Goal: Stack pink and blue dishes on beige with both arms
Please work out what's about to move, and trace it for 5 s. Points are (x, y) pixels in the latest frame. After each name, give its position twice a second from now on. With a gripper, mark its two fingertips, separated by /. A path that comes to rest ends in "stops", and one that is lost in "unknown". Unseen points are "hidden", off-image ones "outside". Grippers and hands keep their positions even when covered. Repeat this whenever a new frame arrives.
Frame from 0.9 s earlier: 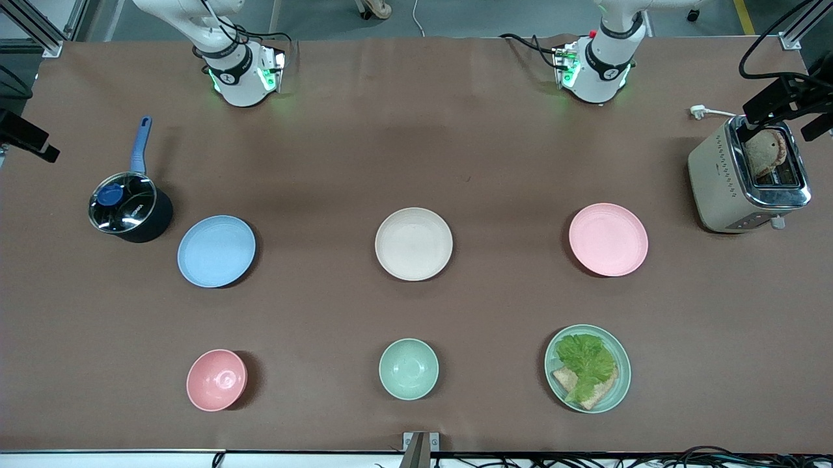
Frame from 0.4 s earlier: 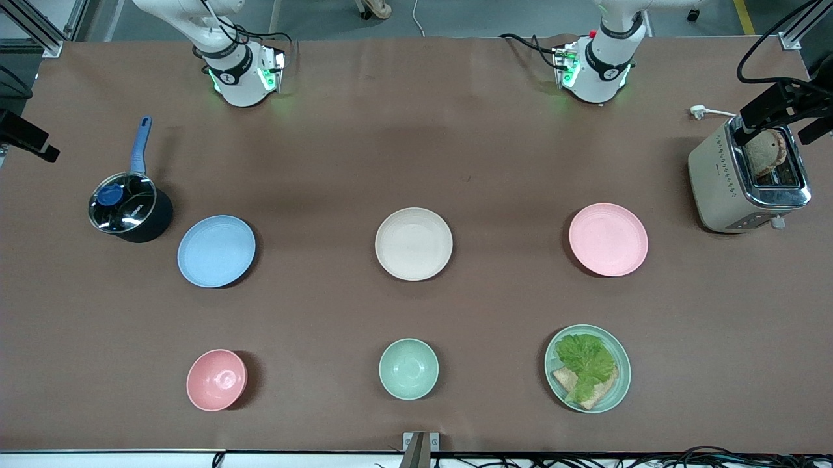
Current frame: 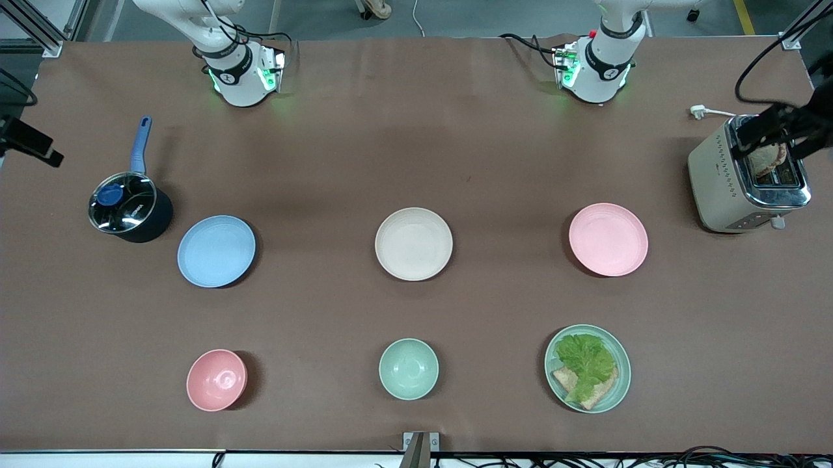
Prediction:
blue plate: (216, 251) (216, 251) (216, 251) (216, 251) (216, 251) (213, 249) (180, 247) (196, 253) (246, 250) (301, 242) (355, 234)
pink plate: (608, 239) (608, 239) (608, 239) (608, 239) (608, 239) (602, 246) (541, 238) (462, 242) (433, 245) (425, 245) (418, 245)
robot's left gripper: (733, 159)/(789, 158) (674, 225)/(714, 234) (655, 238)/(683, 244) (636, 247)/(659, 251) (632, 244)/(645, 247) (642, 252)/(643, 252) (585, 243)/(586, 244) (492, 243)/(493, 243) (450, 239)/(451, 239) (446, 241)/(448, 242) (441, 240)/(462, 242)
robot's right gripper: (9, 156)/(61, 164) (87, 232)/(128, 236) (132, 261)/(165, 259) (164, 262)/(190, 257) (179, 251)/(196, 247) (185, 248)/(187, 247) (143, 250)/(145, 249) (153, 251)/(155, 251) (193, 256)/(195, 256) (263, 245)/(264, 246) (320, 227)/(321, 227)

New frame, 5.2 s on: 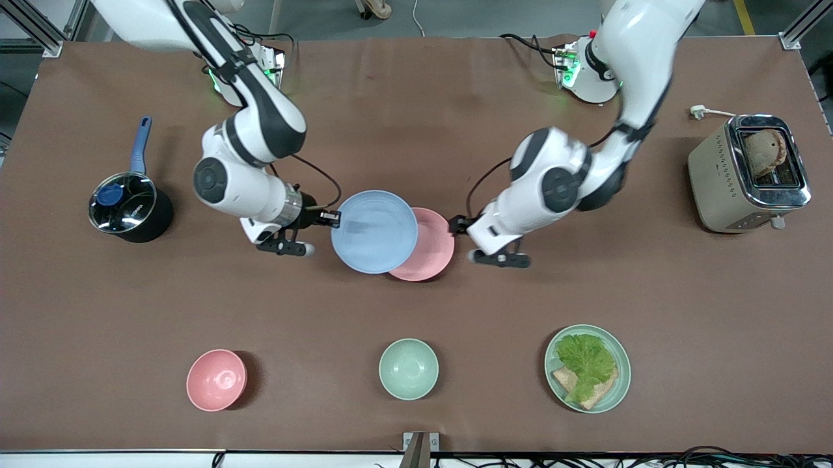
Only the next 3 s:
blue plate: (374, 231) (404, 233) (417, 233) stops
robot's left gripper: (454, 233)/(483, 236) (585, 223)/(627, 228) (684, 173)/(734, 177) (730, 138)/(787, 141) (743, 140)/(802, 142) (738, 138)/(797, 138) (735, 138)/(796, 138)
robot's right gripper: (336, 223)/(337, 224) (368, 223)/(369, 224) (382, 223)/(384, 223) (376, 224)/(386, 225) (273, 229)/(310, 234) (103, 216)/(143, 232) (14, 166)/(66, 181)

